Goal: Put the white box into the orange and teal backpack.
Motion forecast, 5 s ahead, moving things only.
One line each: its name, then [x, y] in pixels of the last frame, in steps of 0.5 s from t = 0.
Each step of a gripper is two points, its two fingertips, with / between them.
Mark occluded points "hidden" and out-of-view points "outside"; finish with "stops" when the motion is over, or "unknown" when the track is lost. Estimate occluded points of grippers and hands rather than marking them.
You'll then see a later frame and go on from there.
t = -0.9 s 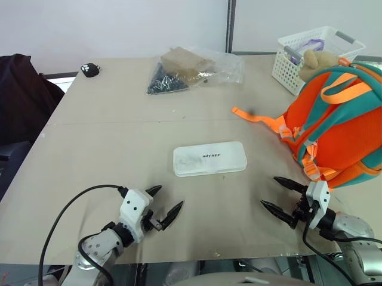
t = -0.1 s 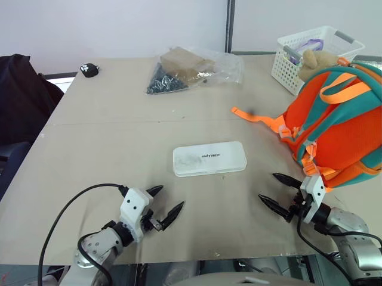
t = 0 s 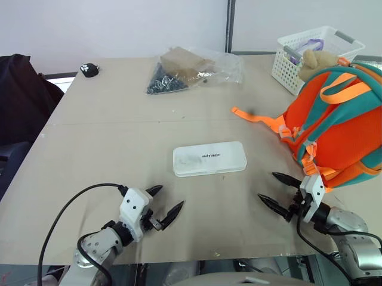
white plastic box: [209, 159] [209, 159] [207, 159] [204, 157] [209, 156] [201, 145] [195, 129] [187, 119] [175, 109] [164, 102] [158, 79]
orange and teal backpack: [341, 125] [341, 125] [341, 125] [341, 125] [341, 125] [341, 125] [340, 120] [311, 114] [259, 108] [245, 104] [254, 99]
beige plush zipper charm: [319, 67] [319, 67] [319, 67] [319, 67] [319, 67] [319, 67] [318, 66] [279, 68] [203, 79] [187, 79] [204, 62]
left gripper: [163, 185]/[184, 201] [150, 169]/[169, 174] [178, 159]/[185, 157] [186, 156]/[192, 153] [191, 157]/[197, 153] [184, 147]/[188, 143] [180, 134]/[183, 129] [172, 125]/[175, 121] [163, 117]/[165, 112] [152, 111]/[153, 106] [143, 94]/[144, 89]
right gripper: [257, 194]/[272, 173] [257, 160]/[263, 155] [246, 151]/[248, 148] [238, 152]/[240, 149] [243, 154]/[244, 151] [278, 154]/[309, 147] [304, 104]/[338, 112] [288, 86]/[306, 97] [248, 85]/[258, 90] [252, 75]/[258, 80] [250, 78]/[257, 83]

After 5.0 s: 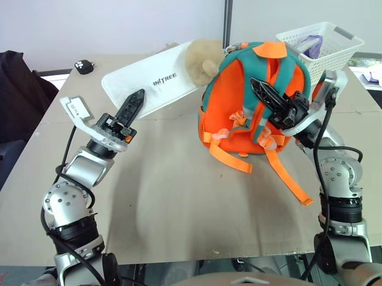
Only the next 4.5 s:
white plastic box: [158, 79] [183, 103] hidden hidden hidden hidden hidden hidden hidden hidden
orange and teal backpack: [254, 99] [271, 107] [269, 107] [266, 106] [266, 105] [266, 107] [266, 107] [262, 107] [263, 109] [269, 112]
beige plush zipper charm: [204, 62] [226, 90] [221, 89] [216, 89] [211, 78] [213, 84] [218, 81] [194, 89] [198, 128] [203, 134]
left gripper: [143, 94]/[144, 89] [165, 113]/[168, 108] [180, 106]/[186, 109] [194, 99]/[205, 110] [190, 87]/[205, 101] [200, 87]/[217, 95] [214, 88]/[220, 90] [190, 93]/[192, 95] [195, 131]/[197, 133] [179, 145]/[191, 161]
right gripper: [250, 78]/[257, 83] [255, 84]/[261, 88] [251, 86]/[258, 90] [247, 89]/[254, 92] [244, 91]/[250, 95] [240, 91]/[246, 95] [239, 92]/[245, 95] [238, 93]/[244, 96] [236, 94]/[243, 98] [262, 145]/[274, 130]

